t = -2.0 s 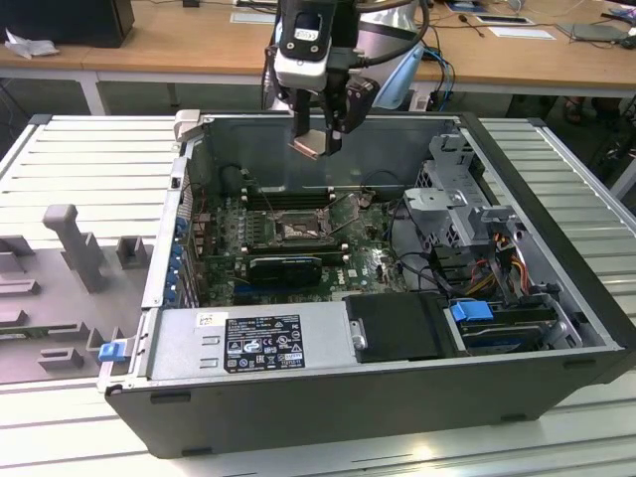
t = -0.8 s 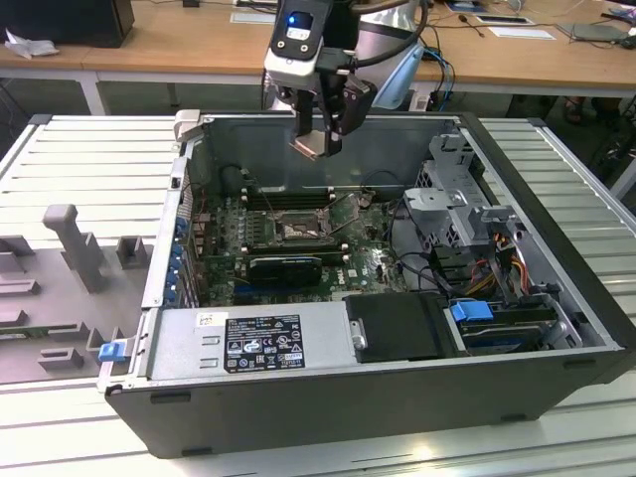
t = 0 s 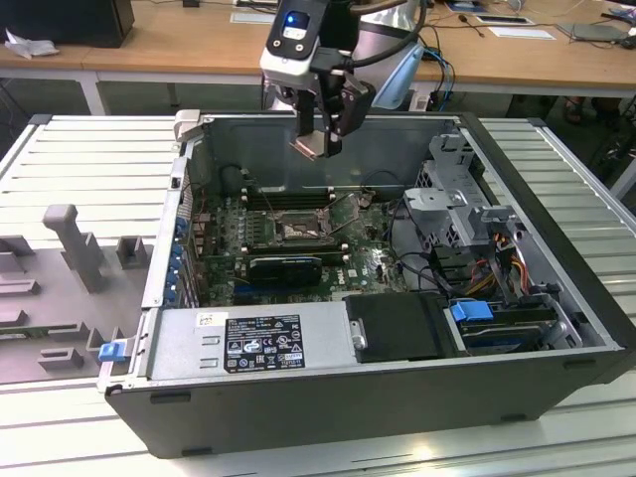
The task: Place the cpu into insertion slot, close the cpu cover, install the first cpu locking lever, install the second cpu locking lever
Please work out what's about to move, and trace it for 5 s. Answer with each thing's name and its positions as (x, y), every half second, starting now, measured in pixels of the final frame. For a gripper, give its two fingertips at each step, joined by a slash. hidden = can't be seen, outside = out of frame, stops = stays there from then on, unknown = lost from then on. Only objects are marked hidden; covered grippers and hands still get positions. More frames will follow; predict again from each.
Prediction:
gripper: (330, 155)/(308, 138) (330, 156)/(308, 138) (330, 156)/(309, 138) (330, 157)/(311, 138) (330, 157)/(311, 138) (329, 158)/(312, 138) (329, 158)/(314, 139) (328, 159)/(315, 139) (327, 161)/(317, 140) (326, 164)/(319, 143) (324, 170)/(319, 149)

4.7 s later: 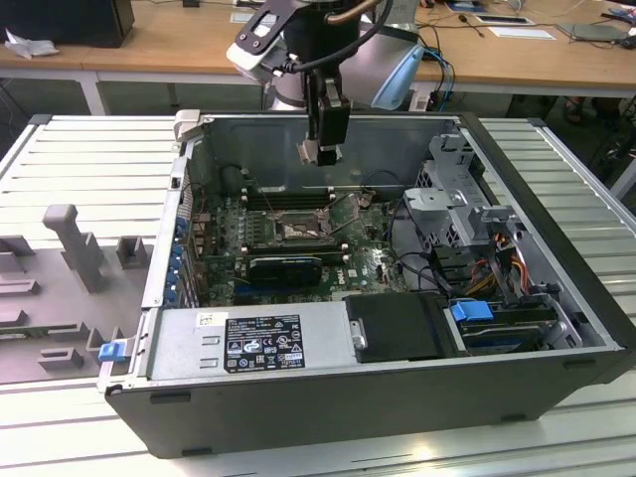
square silver CPU: (320, 151) (319, 158) (319, 163) (318, 169) (317, 176) (316, 183) (315, 191) (313, 196) (311, 198) (308, 200) (306, 205)
gripper: (325, 166)/(319, 145) (324, 173)/(319, 152) (323, 177)/(318, 156) (322, 184)/(318, 162) (321, 191)/(317, 169) (321, 197)/(317, 176) (319, 204)/(316, 182) (317, 210)/(313, 188) (314, 212)/(311, 191) (311, 214)/(308, 193) (308, 219)/(305, 198)

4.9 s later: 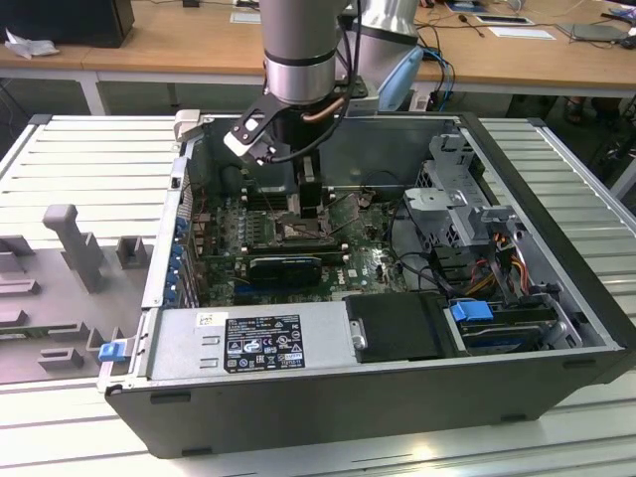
square silver CPU: (306, 205) (304, 208) (303, 212) (302, 216) (301, 220) stops
gripper: (309, 218)/(306, 197) (307, 222)/(304, 202) (304, 227)/(302, 207) (303, 233)/(301, 213) (302, 237)/(300, 217) (302, 238)/(300, 219) (302, 239)/(300, 216) (303, 234)/(301, 215) (302, 223)/(302, 220) (302, 219)/(302, 219) (302, 216)/(302, 216)

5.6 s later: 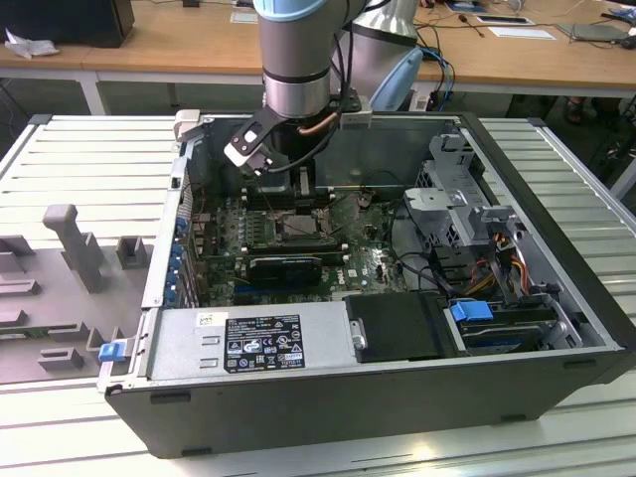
gripper: (305, 215)/(305, 214) (311, 215)/(311, 215) (311, 209)/(311, 208) (323, 196)/(323, 195) (340, 196)/(340, 196) (345, 200)/(345, 200) (352, 201)/(352, 200) (358, 202)/(358, 201) (361, 202)/(361, 201) (370, 203)/(370, 203) (367, 207)/(367, 207)

